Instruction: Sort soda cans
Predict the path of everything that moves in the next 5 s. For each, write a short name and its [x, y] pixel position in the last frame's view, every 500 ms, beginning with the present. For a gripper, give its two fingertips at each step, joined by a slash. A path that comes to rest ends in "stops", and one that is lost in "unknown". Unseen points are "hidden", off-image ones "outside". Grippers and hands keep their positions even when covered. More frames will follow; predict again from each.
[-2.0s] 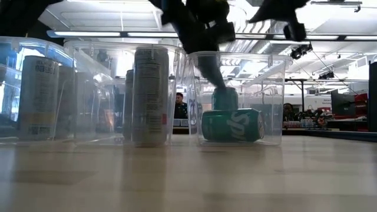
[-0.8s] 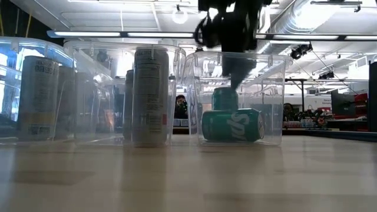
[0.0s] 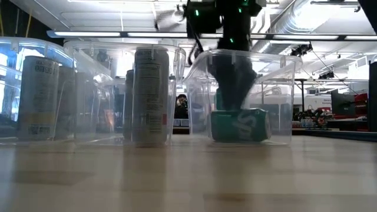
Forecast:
green Sprite can: [240, 125] [242, 126] [240, 126] [236, 126] [231, 126] [229, 126] [230, 126] [232, 126] [233, 126] [233, 126] [230, 127]
green Sprite can: [227, 112] [226, 112] [225, 112] [222, 113] [218, 113] stops
clear plastic bin: [244, 97] [246, 97] [246, 97] [243, 97] [238, 98] stops
robot's right gripper: [226, 112]/[237, 113] [240, 124]/[246, 121] [239, 128]/[240, 126] [238, 134]/[234, 130] [230, 137]/[233, 132] [224, 139]/[229, 134] [226, 114]/[228, 114] [230, 63]/[230, 63] [249, 94]/[247, 95] [232, 100]/[236, 106] [231, 138]/[236, 136]

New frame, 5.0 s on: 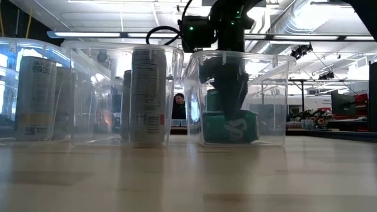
green Sprite can: [230, 127] [228, 126] [228, 126] [232, 125] [231, 121] [231, 118] [230, 118] [230, 122] stops
green Sprite can: [218, 113] [217, 113] [216, 112] [217, 112] [217, 112] [216, 112] [216, 112] [217, 112] [219, 111] [223, 104] [225, 76]
clear plastic bin: [239, 98] [236, 98] [236, 98] [237, 97] [236, 94] [235, 91] [235, 91] [236, 95] stops
robot's right gripper: [231, 138]/[236, 136] [228, 139]/[233, 137] [231, 104]/[237, 106] [206, 82]/[218, 87] [208, 94]/[220, 94] [208, 95]/[220, 95] [204, 96]/[217, 95] [208, 92]/[223, 92] [208, 105]/[224, 105] [209, 100]/[221, 100] [213, 63]/[224, 67]

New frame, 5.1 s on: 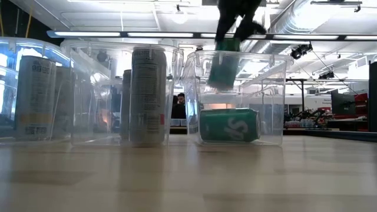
green Sprite can: [230, 125] [231, 125] [231, 125] [231, 125] [231, 125] [231, 125] [231, 124] [229, 126] [225, 100] [212, 44] [204, 7]
green Sprite can: [224, 64] [270, 69] [303, 126] [298, 127] [295, 127] stops
robot's right gripper: [216, 47]/[226, 53] [259, 45]/[262, 46] [245, 87]/[246, 87] [289, 98]/[289, 98] [244, 44]/[244, 44] [211, 45]/[213, 52] [216, 100]/[219, 101] [224, 139]/[232, 138] [227, 123]/[233, 123] [216, 64]/[220, 67] [192, 3]/[197, 14]

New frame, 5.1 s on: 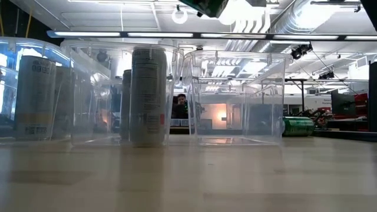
green Sprite can: [203, 1] [201, 1] [199, 1] [197, 1] [195, 0] [186, 4] [166, 20] hidden hidden hidden hidden
robot's right gripper: [194, 8]/[198, 17] [198, 16]/[201, 21] [189, 9]/[193, 16] [185, 1]/[187, 8] outside/[185, 7] outside/[187, 4] outside outside outside outside outside

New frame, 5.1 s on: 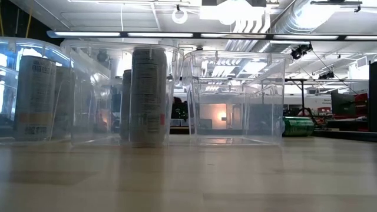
green Sprite can: hidden hidden hidden [224, 48] [224, 102] [220, 109] [221, 111] stops
robot's left gripper: outside outside outside [156, 20]/outside [153, 16]/outside [147, 8]/outside [146, 10]/outside [139, 2]/outside [148, 7]/outside [150, 17]/outside [154, 42]/[161, 24]
robot's right gripper: outside outside outside [229, 48]/[235, 53] [222, 100]/[227, 100] [218, 103]/[225, 102] [224, 95]/[230, 95] [227, 61]/[234, 66] [246, 65]/[260, 64] [287, 102]/[291, 99] [294, 128]/[289, 121]

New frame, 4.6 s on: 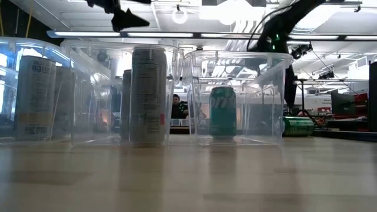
green Sprite can: [295, 127] [296, 121] [295, 105] [272, 62] [222, 20] [194, 5] [195, 5] [194, 8] [194, 12] [193, 15] [193, 19]
robot's left gripper: [150, 22]/[150, 1] [154, 43]/[163, 25] [153, 24]/[158, 2] outside outside [195, 14]/outside [216, 15]/outside [209, 22]/outside [202, 36]/[202, 18] [203, 38]/[204, 21] [200, 46]/[202, 31]
robot's right gripper: [290, 107]/[292, 104] [296, 131]/[291, 123] [299, 134]/[297, 129] [258, 68]/[269, 74] outside/[208, 19] outside/[194, 5] outside/[193, 3] outside/[205, 7] outside/[223, 5] outside/[203, 11] outside

